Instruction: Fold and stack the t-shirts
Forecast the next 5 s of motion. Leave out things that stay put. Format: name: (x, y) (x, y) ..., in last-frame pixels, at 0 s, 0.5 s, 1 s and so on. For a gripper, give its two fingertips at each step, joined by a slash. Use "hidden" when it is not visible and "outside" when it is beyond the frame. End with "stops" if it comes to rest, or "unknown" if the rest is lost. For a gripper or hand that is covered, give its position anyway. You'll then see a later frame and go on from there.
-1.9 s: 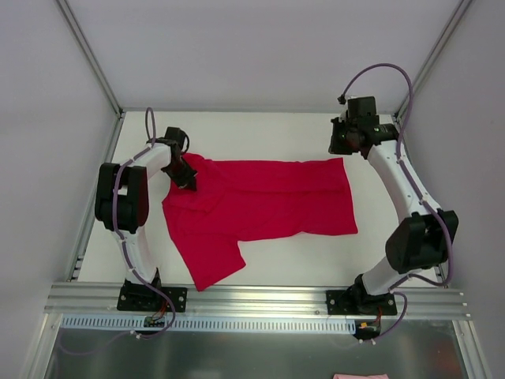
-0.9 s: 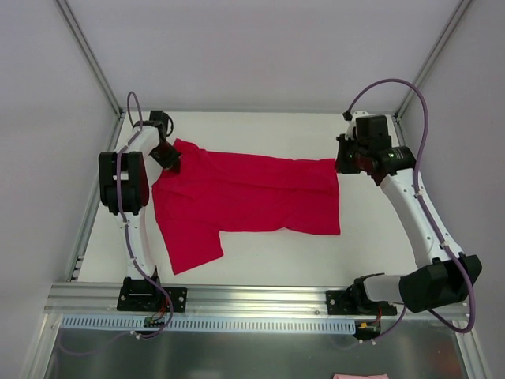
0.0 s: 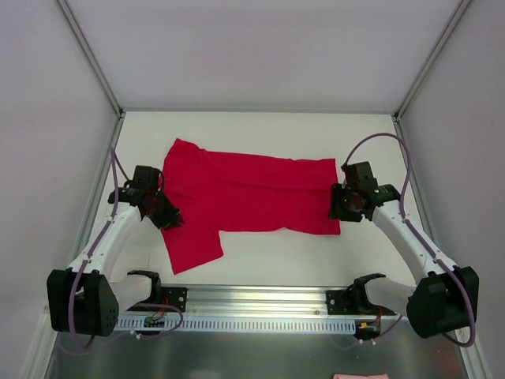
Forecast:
red t-shirt: (234, 200) (234, 200) (234, 200) (234, 200) (234, 199) (234, 200) (234, 198) (240, 188) (241, 181) (241, 178) (241, 176)
robot's left gripper: (180, 224)/(183, 221) (173, 254)/(181, 247) (167, 262)/(180, 250) (172, 262)/(185, 251) (180, 255)/(182, 254) (176, 255)/(177, 255) (176, 250)/(177, 250) (179, 201)/(179, 201) (170, 189)/(170, 188) (167, 177)/(168, 176) (168, 166)/(169, 165)
robot's right gripper: (329, 217)/(340, 218) (329, 217)/(341, 218) (332, 218)/(346, 220) (331, 227)/(345, 230) (331, 226)/(345, 229) (328, 230)/(342, 234) (334, 228)/(334, 228) (330, 203)/(330, 203) (339, 196)/(339, 196) (341, 190)/(341, 190) (339, 186)/(339, 186)

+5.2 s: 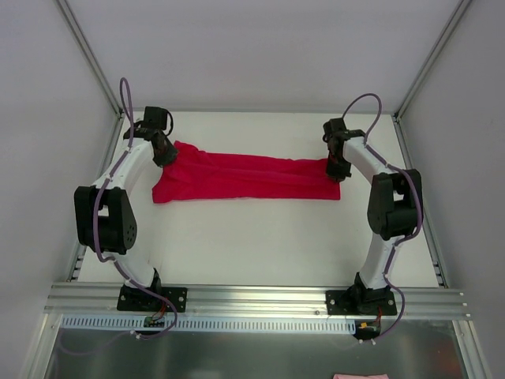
robot's left gripper: (170, 162)/(171, 162) (171, 164)/(171, 164) (172, 155)/(172, 154) (162, 154)/(184, 140) (174, 167)/(192, 155) (195, 176)/(195, 175) (197, 181)/(197, 181) (202, 184)/(203, 184) (199, 187)/(200, 187) (197, 190)/(197, 190) (208, 168)/(209, 167)
robot's right gripper: (338, 181)/(338, 181) (336, 175)/(336, 175) (330, 173)/(346, 175) (334, 166)/(338, 167) (329, 172)/(329, 172) (326, 175)/(326, 175) (323, 166)/(323, 166) (325, 167)/(325, 167) (319, 169)/(319, 169) (322, 157)/(322, 157) (315, 156)/(315, 156)

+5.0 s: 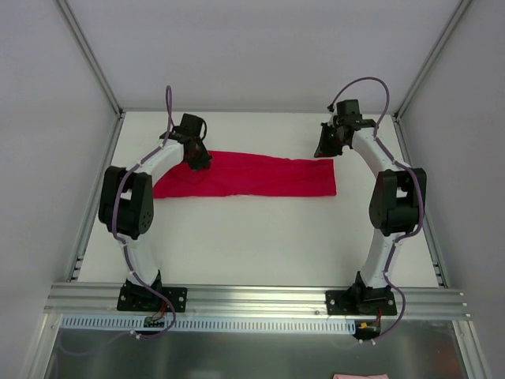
red t-shirt: (241, 173) (241, 173) (241, 173) (243, 176) (243, 178) (243, 178) (244, 177) (250, 176) (248, 188) (252, 195) (254, 195)
robot's left gripper: (208, 167)/(209, 167) (213, 172)/(213, 172) (214, 172)/(214, 172) (218, 168)/(219, 167) (205, 157)/(205, 157) (193, 190)/(194, 190) (195, 187)/(196, 187) (206, 174)/(206, 174) (220, 165)/(221, 165) (233, 159)/(233, 159) (241, 160)/(242, 160)
robot's right gripper: (315, 156)/(315, 156) (302, 167)/(302, 167) (295, 177)/(295, 177) (296, 182)/(296, 182) (296, 182)/(296, 182) (296, 182)/(296, 182) (297, 183)/(297, 183) (294, 193)/(294, 193) (262, 219)/(262, 219) (251, 233)/(251, 233) (236, 239)/(236, 239)

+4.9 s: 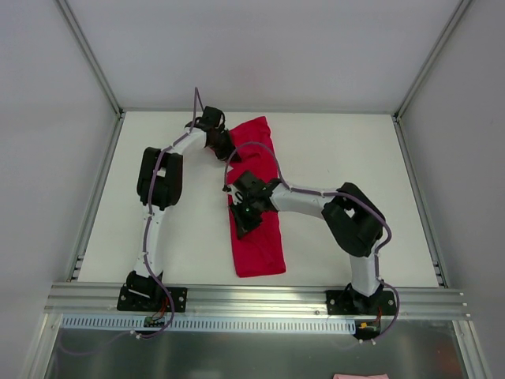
robot's left gripper: (241, 160)/(241, 160) (234, 159)/(245, 153) (211, 138)/(229, 129) (227, 141)/(228, 141) (231, 156)/(231, 156) (227, 147)/(227, 146) (217, 139)/(225, 131) (240, 150)/(251, 143) (234, 218)/(235, 218) (242, 236)/(242, 236) (232, 252)/(232, 252)
robot's right gripper: (238, 237)/(238, 237) (239, 232)/(239, 232) (268, 191)/(278, 186) (311, 176)/(323, 173) (323, 160)/(336, 157) (335, 166)/(347, 164) (330, 191)/(337, 189) (311, 198)/(317, 196) (308, 181)/(315, 179) (302, 180)/(307, 178) (296, 172)/(302, 170)

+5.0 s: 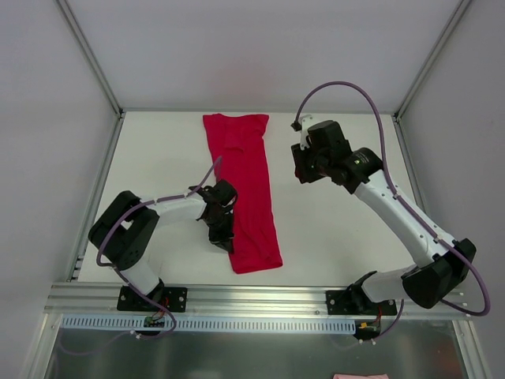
robot's left gripper: (232, 252)/(233, 252) (220, 258)/(221, 258) (212, 239)/(233, 237) (207, 265)/(223, 262) (213, 264)/(228, 260) (217, 261)/(230, 257) (217, 262)/(228, 258) (215, 268)/(229, 263) (217, 267)/(229, 263) (222, 266)/(224, 266) (223, 254)/(224, 254)
robot's right gripper: (297, 173)/(302, 171) (289, 171)/(297, 167) (291, 227)/(309, 222) (287, 248)/(304, 245) (270, 254)/(286, 251) (255, 256)/(270, 254) (247, 264)/(263, 260) (259, 269)/(275, 264) (259, 273)/(275, 268) (259, 270)/(266, 268) (262, 265)/(262, 265)

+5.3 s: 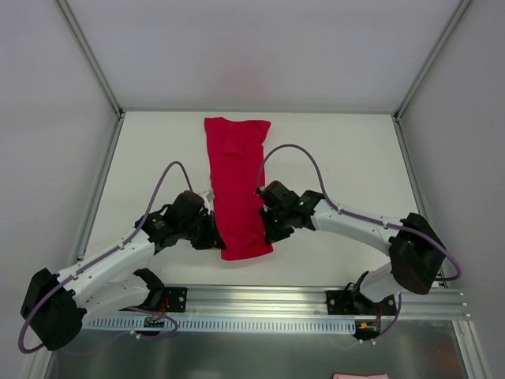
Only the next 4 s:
red t-shirt: (239, 187) (240, 177) (241, 169) (241, 165) stops
robot's left gripper: (225, 246)/(225, 246) (225, 221)/(226, 220) (227, 191)/(227, 190) (225, 184)/(226, 184) (214, 182)/(237, 177) (213, 170)/(237, 166) (217, 215)/(238, 207) (225, 217)/(246, 210) (224, 214)/(245, 207)
robot's right gripper: (267, 242)/(267, 242) (276, 210)/(276, 210) (268, 191)/(268, 191) (262, 168)/(262, 168) (255, 163)/(270, 159) (264, 158)/(282, 152) (276, 188)/(295, 184) (270, 199)/(287, 196) (262, 201)/(278, 199)

